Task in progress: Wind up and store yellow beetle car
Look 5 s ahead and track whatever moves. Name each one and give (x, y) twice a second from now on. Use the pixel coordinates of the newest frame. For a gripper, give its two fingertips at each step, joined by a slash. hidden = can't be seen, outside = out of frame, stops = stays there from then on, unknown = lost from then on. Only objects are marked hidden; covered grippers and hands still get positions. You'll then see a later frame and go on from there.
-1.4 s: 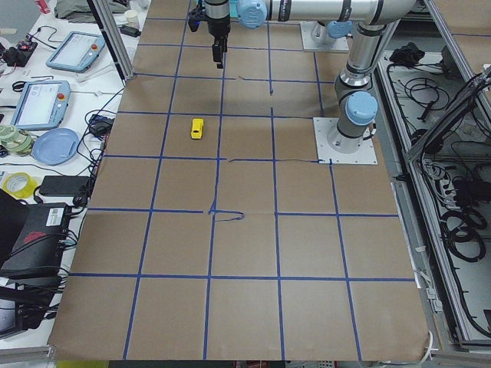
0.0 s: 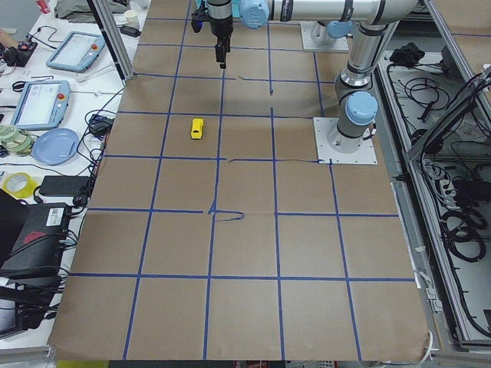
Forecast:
robot's left gripper: (224, 69)/(227, 53) (222, 71)/(226, 55) (219, 75)/(223, 60) (218, 76)/(222, 61) (219, 79)/(222, 64) (215, 78)/(219, 63) (216, 79)/(214, 64) (210, 89)/(201, 75) (207, 104)/(192, 93) (210, 115)/(191, 110) (208, 122)/(189, 119)

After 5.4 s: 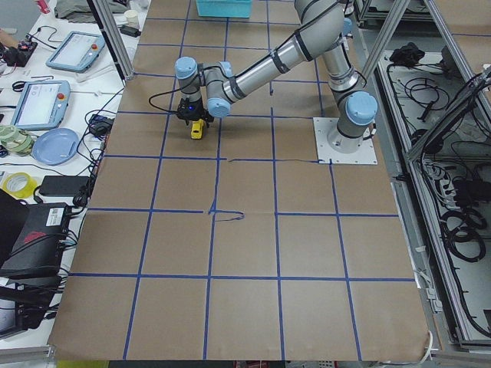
yellow toy beetle car: (197, 129) (196, 127) (196, 126) (197, 116) (199, 107) (199, 109) (200, 111) (199, 116) (197, 121) (196, 127) (195, 131)
robot's left gripper: (208, 126)/(189, 124) (206, 128)/(191, 126) (201, 124)/(192, 123) (200, 114)/(191, 112) (204, 104)/(195, 103) (206, 106)/(197, 105) (206, 109)/(197, 108) (204, 114)/(196, 113) (203, 119)/(194, 118) (202, 126)/(193, 124) (200, 130)/(191, 129)

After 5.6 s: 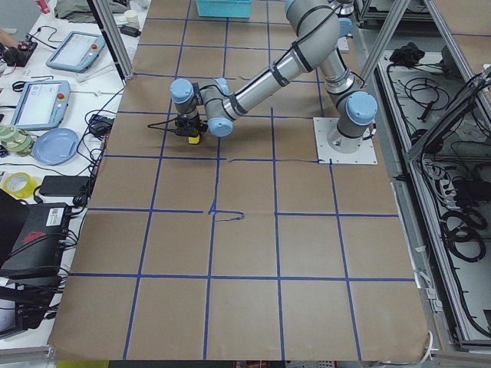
robot's left gripper: (200, 134)/(191, 133) (203, 133)/(184, 132) (199, 125)/(180, 118) (203, 104)/(190, 89) (212, 79)/(208, 63) (219, 69)/(219, 53) (221, 65)/(222, 50) (222, 65)/(223, 49) (221, 66)/(223, 51) (219, 72)/(222, 58) (215, 73)/(219, 59)
robot's right gripper: outside outside outside outside outside outside outside outside (230, 3)/outside (227, 11)/(218, 2) (226, 16)/(212, 12)

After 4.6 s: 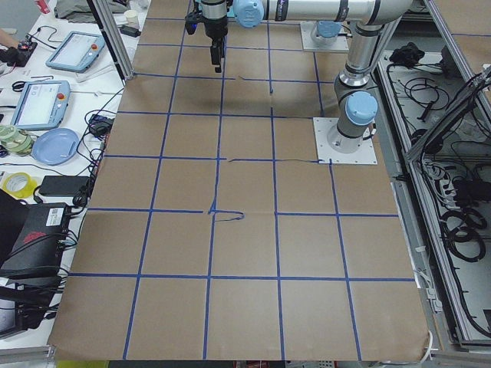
robot's left gripper: (219, 73)/(222, 59) (215, 73)/(219, 59) (215, 72)/(219, 58) (215, 73)/(219, 59) (215, 71)/(220, 58) (217, 72)/(223, 59) (219, 76)/(225, 62) (219, 72)/(225, 58) (221, 64)/(228, 49) (224, 63)/(230, 47) (221, 72)/(226, 56)
robot's right gripper: (227, 12)/(216, 4) (226, 16)/(211, 12) (224, 19)/(209, 18) (225, 23)/(213, 23) (222, 21)/(215, 21) (219, 0)/(212, 0) outside outside (229, 2)/(222, 2) outside outside

